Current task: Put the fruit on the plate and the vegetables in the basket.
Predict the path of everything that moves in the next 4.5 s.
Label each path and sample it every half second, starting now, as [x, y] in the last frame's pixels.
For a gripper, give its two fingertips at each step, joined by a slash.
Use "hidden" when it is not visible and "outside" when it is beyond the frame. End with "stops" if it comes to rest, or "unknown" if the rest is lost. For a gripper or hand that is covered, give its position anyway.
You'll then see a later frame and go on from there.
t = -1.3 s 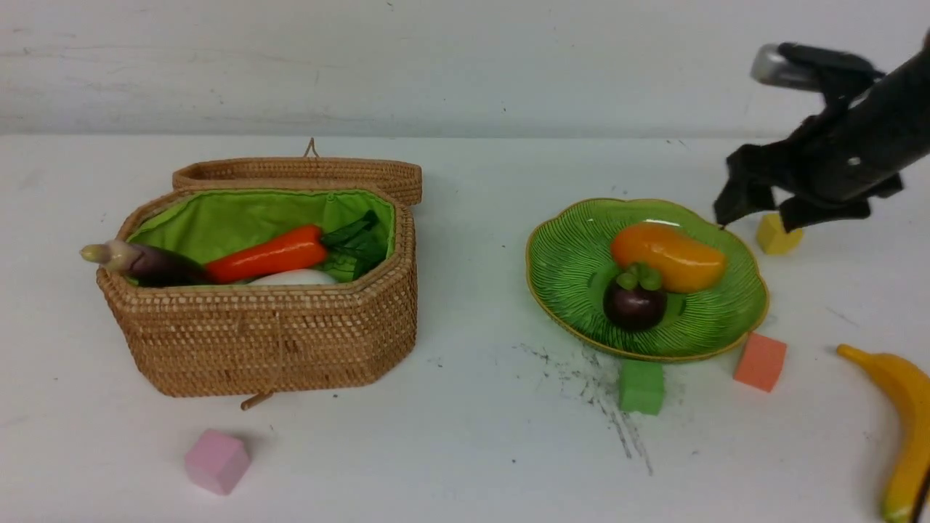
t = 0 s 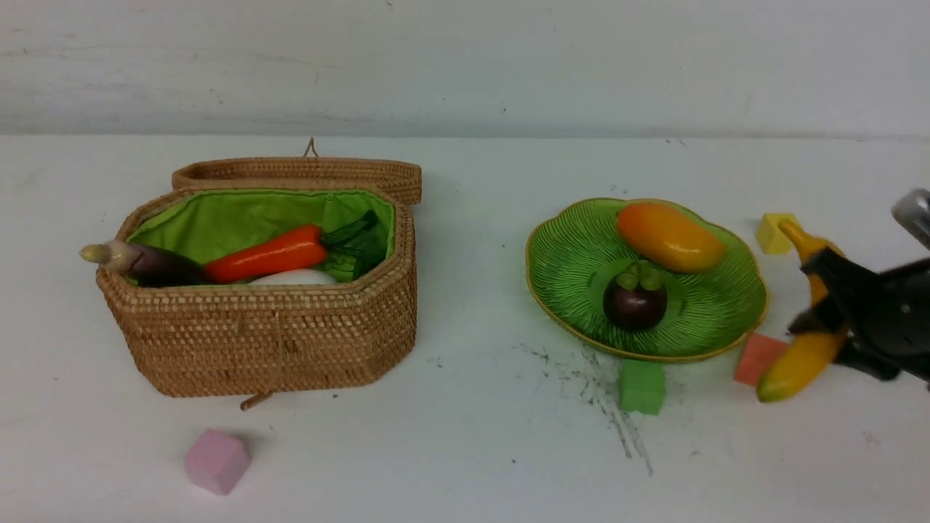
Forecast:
yellow banana: [820, 318] [771, 305] [722, 292] [705, 296] stops
robot's right gripper: [799, 332]/[829, 358] [683, 279]/[705, 304] [672, 260]/[715, 307] [899, 208]/outside outside outside outside outside stops

